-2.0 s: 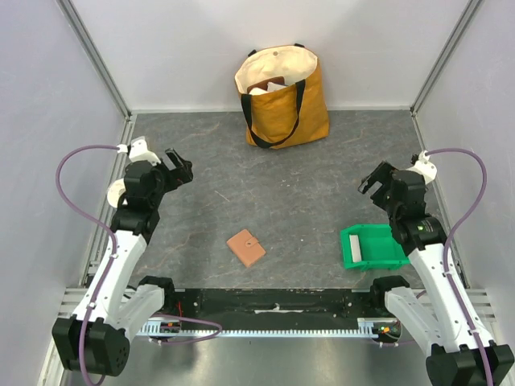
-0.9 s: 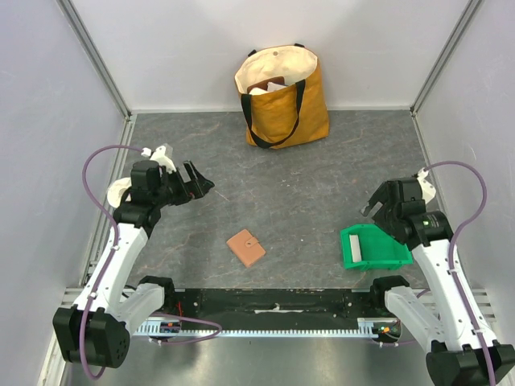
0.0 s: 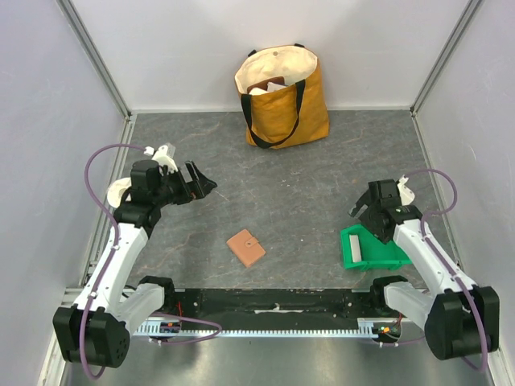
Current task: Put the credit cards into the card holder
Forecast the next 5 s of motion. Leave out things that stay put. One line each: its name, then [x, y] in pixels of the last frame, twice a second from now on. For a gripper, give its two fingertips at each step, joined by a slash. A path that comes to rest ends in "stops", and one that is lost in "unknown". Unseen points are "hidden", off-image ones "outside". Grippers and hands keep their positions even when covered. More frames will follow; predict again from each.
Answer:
green plastic bin: [376, 247] [373, 241] [364, 234] [342, 216] [319, 199] [319, 199] [319, 199] [314, 199] [309, 198] stops
stack of white credit cards: [355, 249] [357, 248] [357, 244] [337, 228] [315, 214] [315, 213] [315, 213] [308, 212] [298, 210] stops
robot's left gripper: [195, 189]/[215, 184] [195, 190]/[216, 184] [196, 190]/[216, 185] [197, 191]/[217, 185] [197, 192]/[217, 187] [198, 193]/[218, 188] [202, 205]/[223, 199] [206, 226]/[227, 218] [207, 236]/[228, 229] [219, 242]/[237, 238] [235, 260]/[250, 254]
robot's right gripper: [353, 215]/[374, 233] [342, 212]/[362, 229] [323, 215]/[345, 230] [304, 198]/[325, 212] [284, 185]/[305, 198] [309, 168]/[334, 178] [322, 194]/[346, 205] [308, 198]/[331, 208] [295, 202]/[318, 211] [300, 215]/[321, 222] [305, 223]/[327, 230]

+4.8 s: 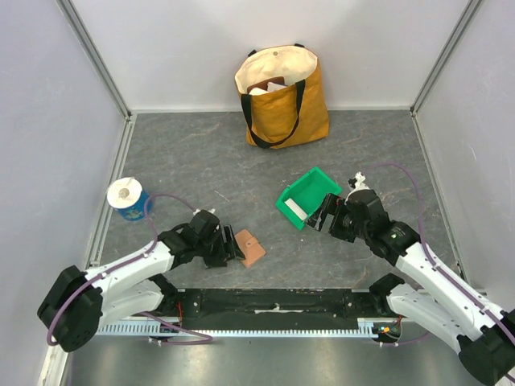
tan leather card holder: [246, 248] [257, 243] [261, 250] [264, 258] [264, 259] [267, 256] [274, 253] [280, 259] [282, 258] [281, 258] [278, 261]
robot's left gripper: [227, 263]/[244, 256] [251, 252]/[253, 252] [251, 263]/[259, 265] [244, 267]/[258, 269] [254, 266]/[263, 265] [248, 264]/[263, 262] [243, 251]/[258, 246] [252, 256]/[266, 251] [270, 257]/[278, 254] [275, 256]/[275, 256] [268, 260]/[268, 260]
robot's right gripper: [305, 222]/[326, 230] [304, 227]/[325, 233] [290, 238]/[307, 238] [280, 265]/[295, 263] [267, 267]/[279, 267] [274, 262]/[274, 262] [276, 255]/[276, 255] [292, 268]/[292, 268] [291, 268]/[291, 268] [291, 267]/[291, 267] [287, 258]/[293, 257]

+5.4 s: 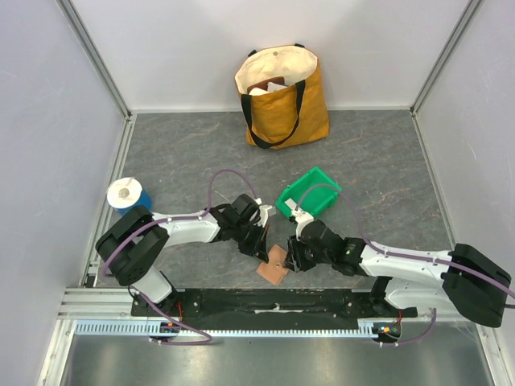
tan leather card holder: [274, 265] [274, 265] [274, 266] [273, 267] [271, 264] [267, 259] [262, 259] [257, 259] [255, 259] stops
robot's left gripper: [267, 261]/[267, 261] [267, 261]/[267, 261] [267, 261]/[267, 261] [266, 259]/[266, 259] [264, 256]/[264, 256] [258, 252]/[258, 252] [253, 252]/[253, 252] [242, 259]/[245, 257] [235, 259]/[242, 255] [240, 244]/[253, 242] [250, 256]/[266, 258]
robot's right gripper: [283, 265]/[288, 263] [277, 267]/[282, 263] [276, 273]/[280, 270] [275, 274]/[275, 274] [277, 282]/[277, 282] [285, 295]/[291, 288] [281, 268]/[288, 265] [260, 258]/[266, 256] [274, 261]/[277, 261] [281, 262]/[281, 262] [282, 264]/[283, 264]

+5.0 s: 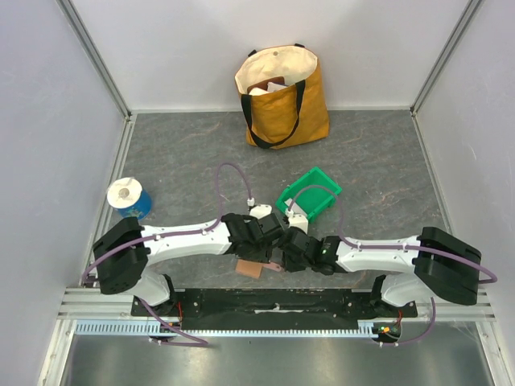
robot's left gripper: [251, 256]/[266, 259] [254, 254]/[270, 256] [252, 255]/[268, 256] [250, 258]/[265, 259] [253, 258]/[262, 259] [254, 258]/[270, 260] [259, 258]/[264, 258] [261, 260]/[261, 260] [253, 257]/[253, 257] stops
robot's right gripper: [282, 264]/[283, 264] [280, 264]/[281, 264] [278, 264]/[279, 264] [277, 263]/[277, 263] [277, 263]/[277, 263] [277, 263]/[277, 263] [276, 263]/[277, 263] [279, 262]/[280, 262] [274, 262]/[283, 263] [266, 269]/[273, 270] [267, 267]/[267, 267]

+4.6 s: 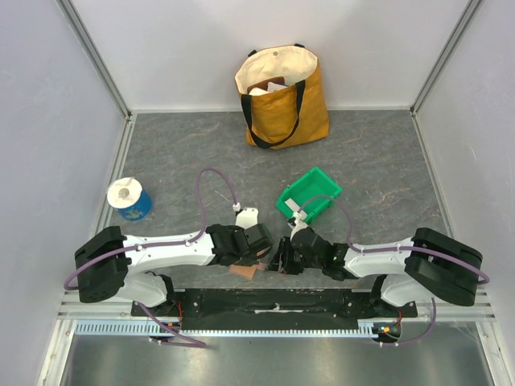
tan leather card holder: [248, 261] [249, 261] [258, 256] [264, 253] [272, 258] [278, 260] [280, 260] [283, 260] [284, 259] [283, 259] [275, 259]
robot's left gripper: [251, 257]/[251, 257] [247, 257]/[253, 257] [244, 251]/[260, 252] [239, 253]/[254, 253] [238, 253]/[254, 251] [248, 249]/[262, 248] [249, 256]/[256, 255] [259, 259]/[259, 259] [264, 252]/[264, 252] [263, 252]/[263, 252] [260, 254]/[260, 254]
robot's right gripper: [266, 269]/[271, 270] [268, 264]/[268, 264] [266, 254]/[266, 254] [265, 251]/[265, 251] [295, 269]/[295, 269] [314, 274]/[314, 274] [317, 268]/[317, 268] [317, 268]/[317, 268] [309, 260]/[324, 261] [303, 251]/[319, 253] [298, 256]/[301, 256]

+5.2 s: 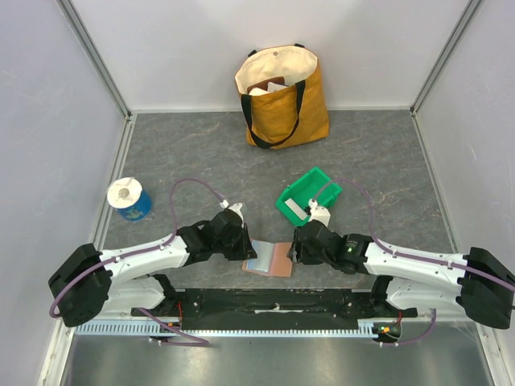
tan leather card holder: [268, 258] [266, 259] [268, 251] [271, 244] [273, 239] [272, 236] [274, 230] [274, 229] [274, 230] [270, 245] [267, 261]
robot's left gripper: [255, 255]/[256, 255] [246, 253]/[250, 253] [232, 245]/[248, 241] [242, 228]/[253, 228] [255, 218]/[257, 224] [254, 220]/[253, 224] [252, 226]/[252, 228] [252, 229]/[252, 231] [253, 232]/[253, 232] [253, 216]/[253, 216] [250, 237]/[250, 237]
robot's right gripper: [288, 254]/[300, 254] [286, 254]/[286, 254] [281, 248]/[281, 248] [279, 240]/[279, 240] [285, 235]/[285, 235] [289, 229]/[289, 229] [292, 222]/[292, 222] [292, 219]/[292, 219] [290, 221]/[290, 221] [278, 243]/[288, 241] [282, 246]/[299, 243]

